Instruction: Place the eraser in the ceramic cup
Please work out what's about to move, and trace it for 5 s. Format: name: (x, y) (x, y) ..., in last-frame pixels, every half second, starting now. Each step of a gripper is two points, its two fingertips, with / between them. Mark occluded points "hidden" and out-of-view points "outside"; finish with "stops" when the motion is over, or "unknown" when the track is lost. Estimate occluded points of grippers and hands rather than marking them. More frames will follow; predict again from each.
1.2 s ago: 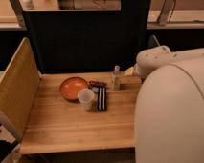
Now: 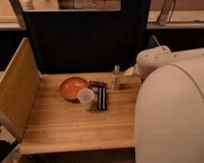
translucent white cup: (86, 99) (86, 99) (86, 99) (86, 99) (86, 99) (86, 99) (86, 99) (86, 99) (83, 99) (82, 99) (82, 99)
robot's right gripper: (127, 76)/(148, 79) (127, 76)/(148, 79) (125, 77)/(147, 78) (118, 83)/(141, 79) (106, 88)/(127, 85) (100, 91)/(121, 89) (103, 92)/(124, 90) (100, 97)/(120, 95) (94, 100)/(113, 97) (92, 99)/(110, 96) (95, 97)/(110, 96)

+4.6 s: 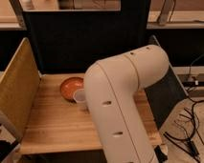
black striped eraser: hidden hidden hidden (107, 85) (102, 81) (90, 78) (83, 80) (82, 83) (81, 86) stops
robot's right gripper: (93, 99)/(111, 96) (96, 97)/(108, 96) (102, 96)/(105, 95) (108, 86)/(109, 86) (104, 76)/(105, 75) (89, 72)/(90, 71) (79, 75)/(80, 75) (79, 81)/(80, 80) (80, 82)/(82, 81) (77, 83)/(83, 81) (72, 84)/(89, 79)

